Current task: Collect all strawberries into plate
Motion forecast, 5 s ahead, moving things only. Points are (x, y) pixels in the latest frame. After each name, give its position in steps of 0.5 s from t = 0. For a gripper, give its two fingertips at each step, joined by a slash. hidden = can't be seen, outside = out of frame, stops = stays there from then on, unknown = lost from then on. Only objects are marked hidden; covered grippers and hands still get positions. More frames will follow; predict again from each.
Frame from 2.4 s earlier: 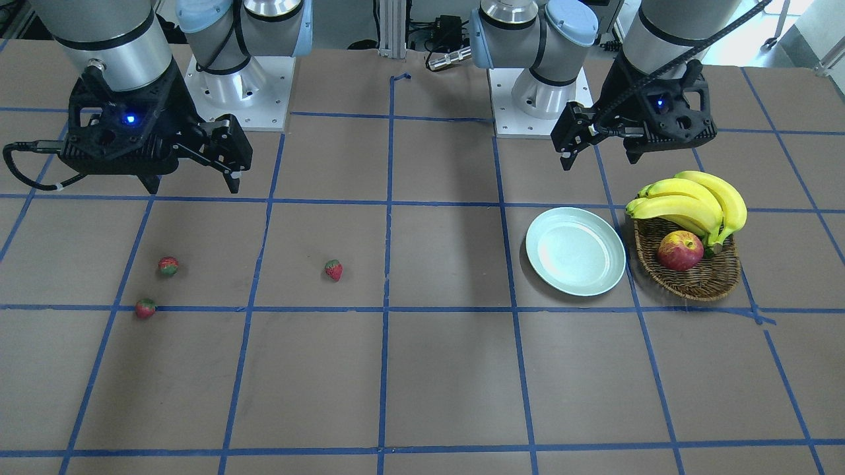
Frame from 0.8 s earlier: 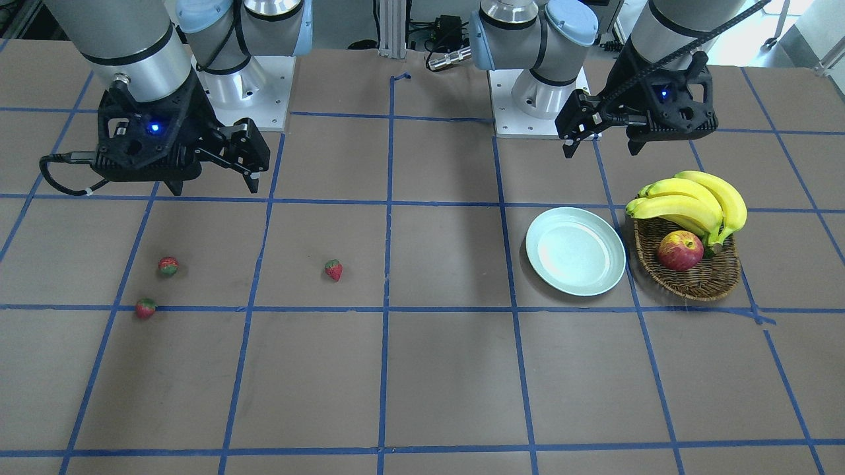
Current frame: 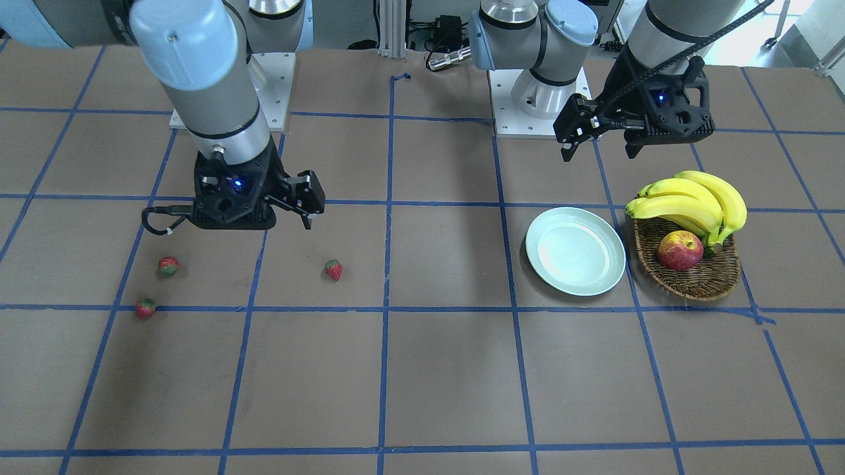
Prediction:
red strawberry: (333, 270) (333, 270) hidden hidden hidden hidden hidden hidden hidden hidden (413, 208)
robot's right gripper: (306, 224)/(246, 224) (339, 269)/(289, 267) (356, 270)/(312, 267) (357, 273)/(319, 271) (348, 273)/(325, 272) (343, 267)/(327, 266) (408, 245)/(393, 242) (428, 241)/(397, 235) (425, 242)/(381, 237) (314, 254)/(263, 252) (200, 249)/(148, 244)

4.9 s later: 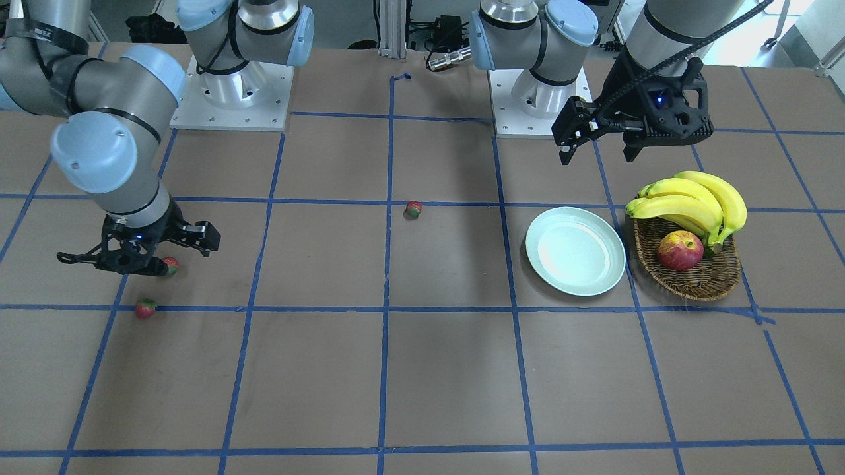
red strawberry: (168, 267) (168, 267) (168, 267) (168, 267) (216, 263) (271, 260) (325, 257) (376, 254) (420, 252) stops
robot's right gripper: (209, 252)/(156, 246) (192, 251)/(144, 247) (193, 257)/(147, 262) (187, 259)/(147, 264) (181, 261)/(163, 264) (184, 262)/(168, 264) (317, 257)/(300, 256) (419, 253)/(405, 251) (428, 250)/(413, 249) (378, 250)/(331, 248) (208, 279)/(155, 276)

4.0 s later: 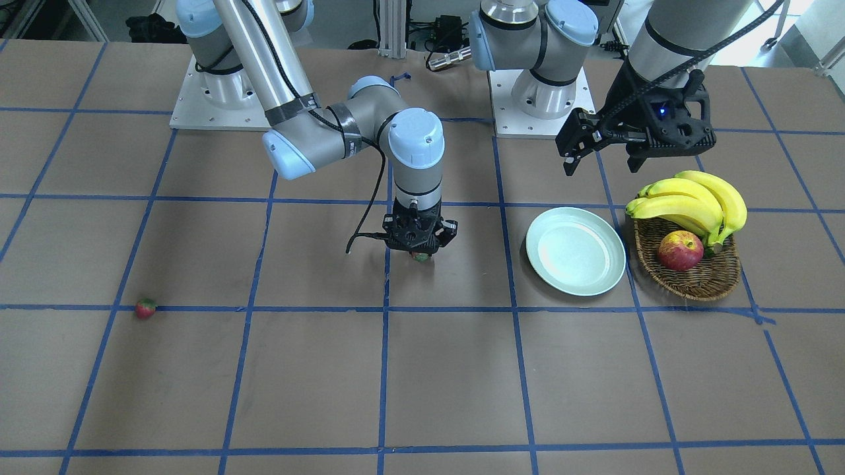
red strawberry: (145, 309) (145, 309) (145, 309) (145, 309) (145, 309) (145, 309) (146, 308) (149, 297) (299, 260) (381, 245) (437, 237)
robot's left gripper: (628, 169)/(570, 172) (627, 170)/(569, 174) (627, 171)/(569, 174) (627, 171)/(569, 175) (632, 165)/(572, 169) (630, 163)/(571, 166) (628, 164)/(569, 168) (627, 166)/(568, 170) (624, 170)/(565, 173) (614, 171)/(555, 173) (608, 182)/(551, 184)
robot's right gripper: (428, 251)/(413, 249) (393, 248)/(348, 246) (222, 277)/(170, 275) (174, 307)/(128, 295) (172, 311)/(131, 297) (165, 308)/(137, 297) (159, 305)/(145, 299) (163, 296)/(148, 292) (300, 263)/(286, 258) (423, 226)/(410, 222) (446, 234)/(433, 230)

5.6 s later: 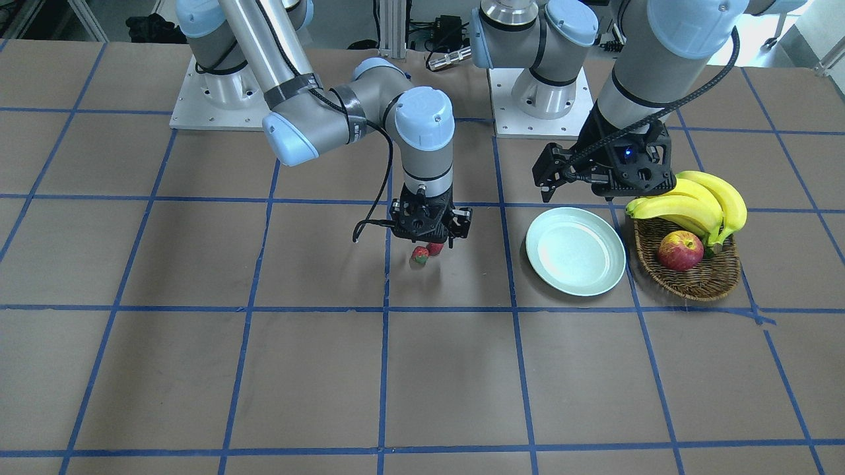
robot's left gripper: (604, 196)/(547, 198) (602, 199)/(546, 201) (597, 202)/(542, 204) (548, 198)/(493, 194) (494, 212)/(446, 203) (474, 226)/(430, 212) (469, 239)/(427, 223) (464, 252)/(425, 236) (452, 247)/(435, 240) (461, 247)/(447, 242) (552, 254)/(536, 252)
robot's right gripper: (445, 241)/(414, 237) (358, 235)/(307, 231) (255, 207)/(192, 208) (229, 195)/(157, 196) (231, 185)/(159, 188) stops

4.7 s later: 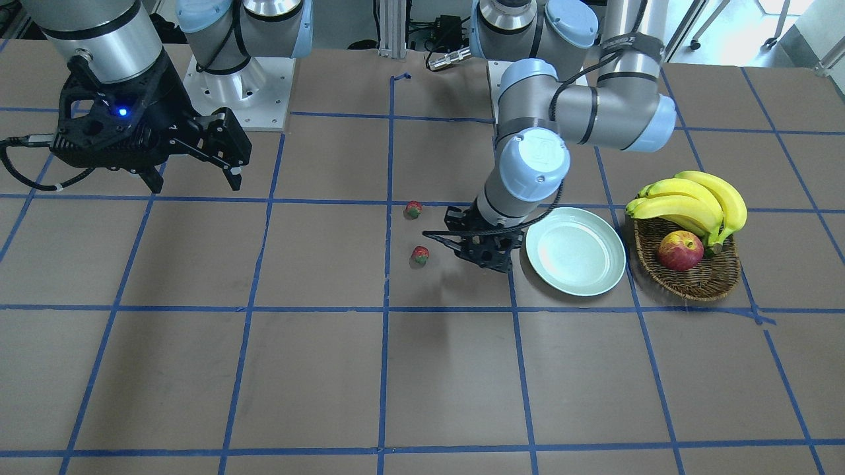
robot's left gripper: (478, 247)/(464, 242) (578, 256)/(563, 254) (608, 252)/(593, 251) (613, 253)/(598, 252) (615, 251)/(584, 247) (621, 252)/(576, 246) (557, 261)/(509, 258) (495, 252)/(448, 253) (464, 255)/(420, 258) (455, 253)/(413, 255) (444, 249)/(408, 251)

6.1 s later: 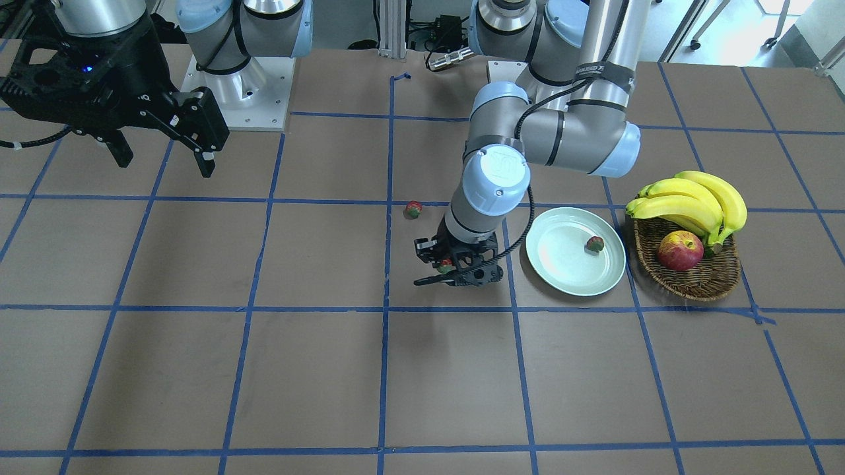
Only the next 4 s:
red strawberry: (445, 265) (550, 277) (568, 272) (573, 264) (577, 257) stops
robot's left gripper: (451, 261)/(436, 263) (555, 276)/(540, 278) (588, 255)/(571, 257) (596, 260)/(556, 263) (516, 246)/(472, 247) (451, 220)/(405, 217) (444, 215)/(402, 212) (436, 211)/(398, 208) (424, 211)/(404, 209)
robot's right gripper: (206, 171)/(131, 162) (239, 177)/(169, 176) (244, 176)/(174, 176) stops

